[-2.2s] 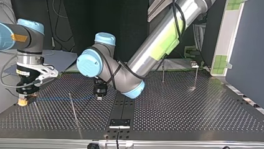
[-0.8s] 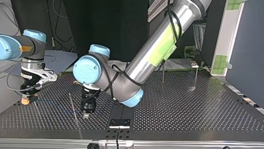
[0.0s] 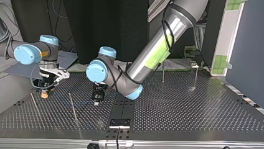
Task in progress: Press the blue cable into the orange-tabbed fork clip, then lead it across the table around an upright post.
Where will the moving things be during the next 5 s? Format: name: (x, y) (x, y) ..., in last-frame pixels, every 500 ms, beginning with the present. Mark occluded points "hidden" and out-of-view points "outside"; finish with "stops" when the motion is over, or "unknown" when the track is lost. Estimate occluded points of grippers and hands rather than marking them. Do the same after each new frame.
blue cable: (113, 93) (112, 93) (111, 93) (110, 93) (109, 93) (108, 94) (108, 94) (108, 92) (108, 89) (109, 87) (110, 86)
robot's left gripper: (96, 105) (98, 105) (100, 104) (102, 103) (102, 104) (103, 104) (105, 103) (101, 98) (103, 91) (108, 87) (108, 86)
robot's right gripper: (48, 93) (59, 83) (64, 75) (63, 71) (64, 66) (67, 63) (69, 56) stops

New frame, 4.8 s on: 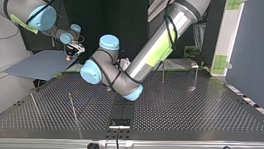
robot's left gripper: (108, 87) (110, 86) (111, 82) (109, 81) (110, 80) (103, 67) (102, 52) (102, 59) (99, 72) (93, 80) (91, 78)

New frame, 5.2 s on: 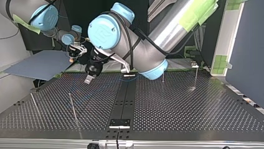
robot's left gripper: (89, 78) (92, 81) (104, 85) (105, 85) (105, 85) (107, 79) (105, 74) (107, 70) (111, 64) (116, 58) (123, 55)

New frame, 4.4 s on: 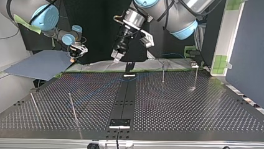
robot's left gripper: (115, 59) (120, 55) (131, 52) (139, 46) (147, 41) (149, 35) stops

